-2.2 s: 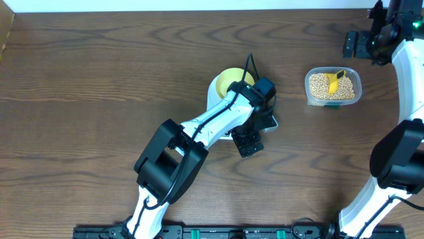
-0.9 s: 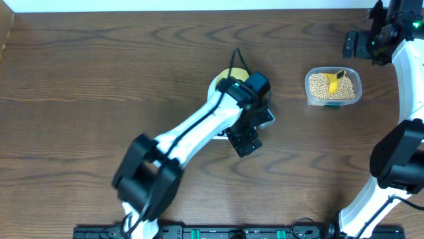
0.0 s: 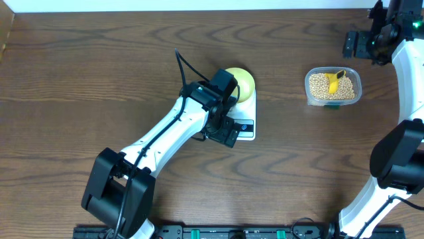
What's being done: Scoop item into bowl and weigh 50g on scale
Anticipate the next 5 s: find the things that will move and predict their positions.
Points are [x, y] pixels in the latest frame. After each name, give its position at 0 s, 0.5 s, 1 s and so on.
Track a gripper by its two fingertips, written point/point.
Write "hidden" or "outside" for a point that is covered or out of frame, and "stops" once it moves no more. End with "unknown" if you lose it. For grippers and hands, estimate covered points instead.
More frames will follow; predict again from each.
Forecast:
robot's left gripper: [204, 128]/[232, 140] [187, 118]/[206, 141] [199, 118]/[202, 148] [201, 113]/[202, 142] [200, 107]/[201, 137] stops
robot's right gripper: [345, 48]/[380, 51] [345, 48]/[380, 52] [345, 48]/[380, 52] [345, 48]/[380, 51] [345, 48]/[380, 52] [345, 48]/[380, 51] [345, 48]/[380, 52] [343, 48]/[377, 51] [329, 71]/[350, 74] [322, 74]/[333, 74] [330, 69]/[339, 69]

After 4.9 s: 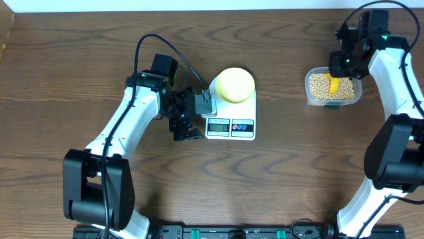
yellow plastic scoop: [334, 81] [334, 81] [334, 81] [334, 81] [334, 81] [333, 82] [333, 82] [334, 82] [340, 82] [346, 82] [350, 79]
robot's right gripper: [332, 69]/[336, 69] [328, 72]/[339, 72] [332, 74]/[332, 74] [332, 74]/[336, 74] [331, 70]/[335, 70] [330, 80]/[332, 80] [326, 75]/[337, 75] [333, 74]/[333, 74] [345, 77]/[345, 77] [349, 76]/[349, 76] [365, 75]/[365, 75]

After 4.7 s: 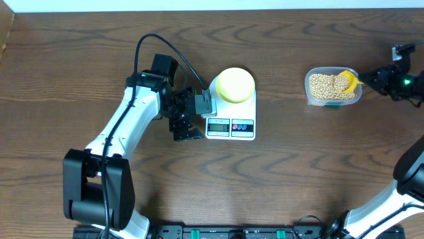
yellow plastic scoop: [348, 82] [352, 77] [355, 73] [318, 67] [287, 67] [259, 69] [237, 70] [240, 65] [243, 60] [251, 56] [260, 52]
robot's right gripper: [359, 76]/[359, 76] [370, 74]/[370, 74] [371, 70]/[371, 70] [336, 63]/[336, 63] [289, 54]/[289, 54] [253, 63]/[253, 63] [246, 64]/[246, 64] [247, 60]/[247, 60] [251, 55]/[251, 55] [235, 66]/[235, 66] [255, 49]/[255, 49]

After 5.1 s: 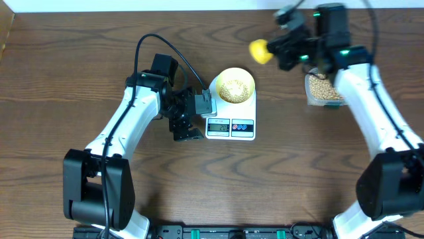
yellow plastic scoop: [262, 51] [323, 76] [348, 82] [348, 83] [347, 85] [348, 84] [354, 78] [353, 71] [327, 62] [279, 62] [248, 70]
robot's right gripper: [270, 46]/[270, 46] [330, 69]/[330, 69] [349, 70]/[349, 70] [339, 75]/[339, 75] [336, 74]/[336, 74] [359, 77]/[359, 77] [373, 73]/[373, 73] [373, 67]/[373, 67] [344, 57]/[344, 57] [286, 52]/[286, 52] [253, 62]/[253, 62]

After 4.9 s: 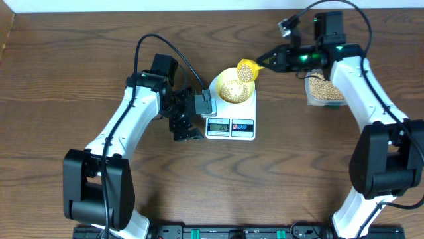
yellow plastic scoop: [250, 70] [241, 72] [242, 66] [241, 67] [240, 67] [240, 67] [240, 67] [241, 65] [243, 62] [242, 57] [260, 50]
robot's right gripper: [257, 61]/[257, 61] [246, 64]/[246, 64] [245, 62]/[245, 62] [243, 63]/[243, 63] [243, 63]/[243, 63] [243, 63]/[243, 63] [243, 62]/[243, 62] [247, 59]/[247, 59] [247, 61]/[247, 61] [247, 60]/[247, 60] [268, 37]/[268, 37]

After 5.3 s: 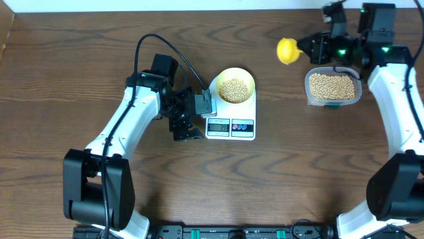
yellow plastic scoop: [290, 50] [326, 70] [342, 80] [336, 82] [344, 80] [351, 78] [350, 77] [353, 79] [357, 67] [350, 57] [325, 53]
robot's right gripper: [298, 44]/[298, 44] [335, 66]/[335, 66] [346, 73]/[346, 73] [333, 73]/[333, 73] [355, 73]/[355, 73] [365, 70]/[365, 70] [365, 70]/[365, 70] [367, 71]/[367, 71] [375, 62]/[375, 62] [368, 53]/[368, 53] [329, 45]/[329, 45]

